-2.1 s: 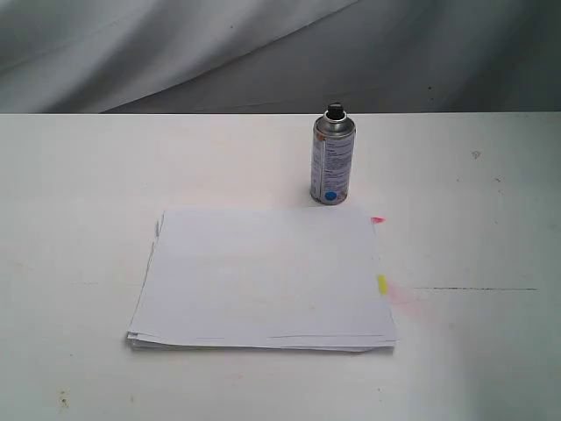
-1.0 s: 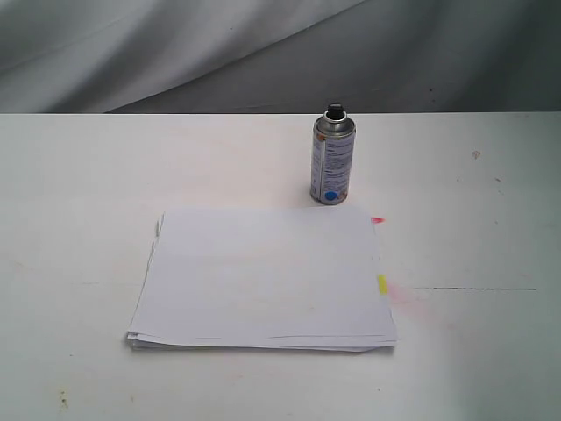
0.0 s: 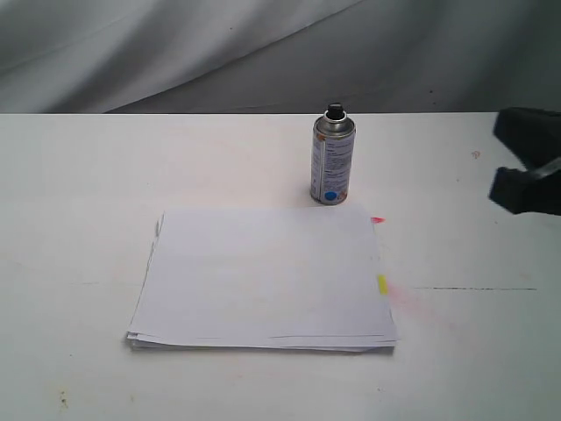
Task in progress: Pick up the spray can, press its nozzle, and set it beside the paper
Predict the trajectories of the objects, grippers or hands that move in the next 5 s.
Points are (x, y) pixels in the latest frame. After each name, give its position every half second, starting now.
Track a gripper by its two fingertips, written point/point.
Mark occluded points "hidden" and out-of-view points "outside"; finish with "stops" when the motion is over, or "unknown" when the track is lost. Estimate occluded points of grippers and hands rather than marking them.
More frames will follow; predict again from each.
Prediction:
spray can with black nozzle: (332, 159) (332, 159) (332, 159) (332, 159) (332, 159) (332, 159) (332, 159) (332, 159) (332, 159) (334, 158) (351, 129)
robot's right gripper: (512, 125)/(512, 125) (369, 167)/(369, 167) (342, 162)/(342, 162) (345, 175)/(354, 172) (321, 181)/(377, 162) (324, 181)/(385, 164) (315, 170)/(379, 153) (304, 168)/(364, 153) (306, 161)/(366, 146) (315, 159)/(354, 150) (316, 142)/(355, 128)

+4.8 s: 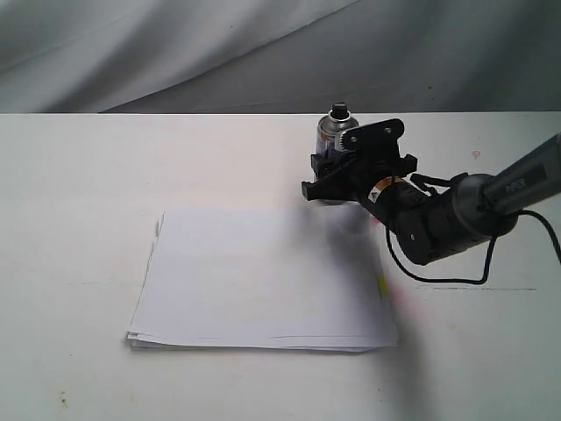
spray can with black nozzle: (336, 158) (374, 87) (417, 113) (370, 153) (360, 165) (351, 178) stops
robot's left gripper: outside outside outside outside outside outside outside outside outside (63, 72)/(63, 72) (188, 146)/(188, 146)
robot's right gripper: (316, 160)/(353, 150) (348, 101)/(396, 78) (385, 140)/(428, 91) (335, 185)/(358, 137) (329, 208)/(348, 161) (333, 204)/(352, 157) stops

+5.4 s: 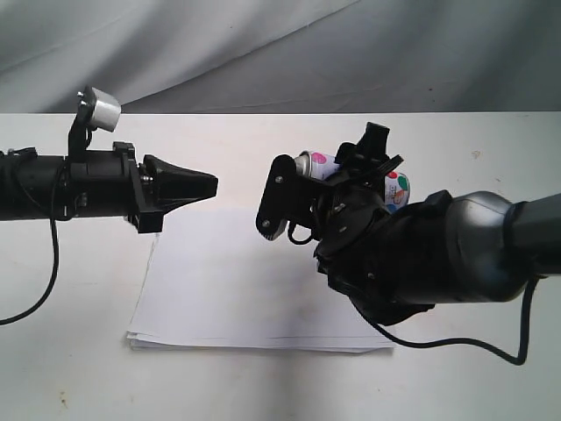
spray can with black nozzle: (351, 178) (351, 178) (351, 178) (351, 178) (356, 178) (357, 177) (358, 177) (359, 177) (362, 177) (363, 177) (358, 178)
robot's left gripper: (217, 185)/(217, 185) (235, 159)/(235, 159) (256, 163)/(256, 163) (258, 171)/(258, 171) (281, 176)/(281, 176) (283, 177)/(283, 177) (285, 165)/(285, 165) (286, 165)/(286, 165) (292, 167)/(292, 167) stops

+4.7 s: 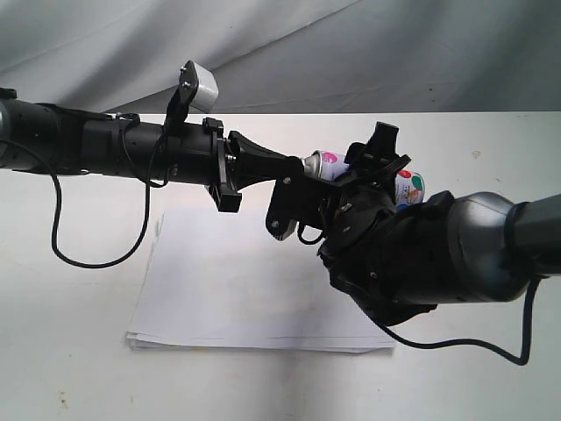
spray can with black nozzle: (363, 177) (354, 178) (352, 178) (380, 125) (418, 73) (443, 91) (468, 109) (493, 116) (500, 110) (544, 89) (478, 138)
robot's left gripper: (292, 167)/(292, 167) (277, 162)/(277, 162) (249, 167)/(249, 167) (213, 112)/(213, 112) (157, 115)/(157, 115) (6, 91)/(6, 91) outside stops
robot's right gripper: (345, 203)/(361, 155) (341, 204)/(356, 155) (340, 204)/(354, 156) (339, 155)/(375, 107) (453, 59)/(537, 23) (523, 110)/outside (437, 112)/(515, 95) (450, 120)/(525, 110) (448, 120)/(523, 108) (530, 59)/outside (459, 114)/(519, 99)

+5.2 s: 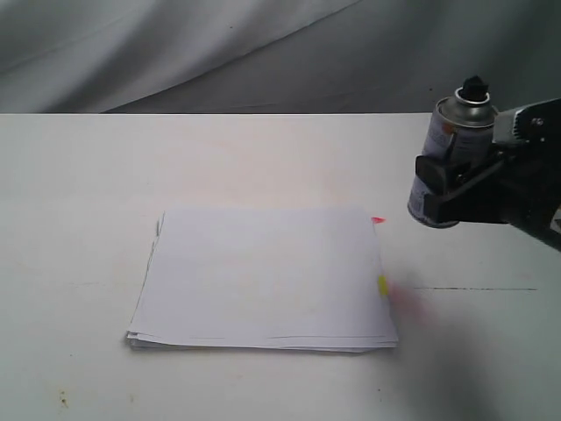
spray can with black nozzle: (451, 158) (431, 195) (425, 215) (427, 218) (429, 221) stops
robot's right gripper: (421, 164)/(472, 150) (401, 205)/(446, 190) (400, 220)/(444, 206) (400, 220)/(444, 206) (396, 195)/(471, 172) (476, 108)/outside outside outside outside stops

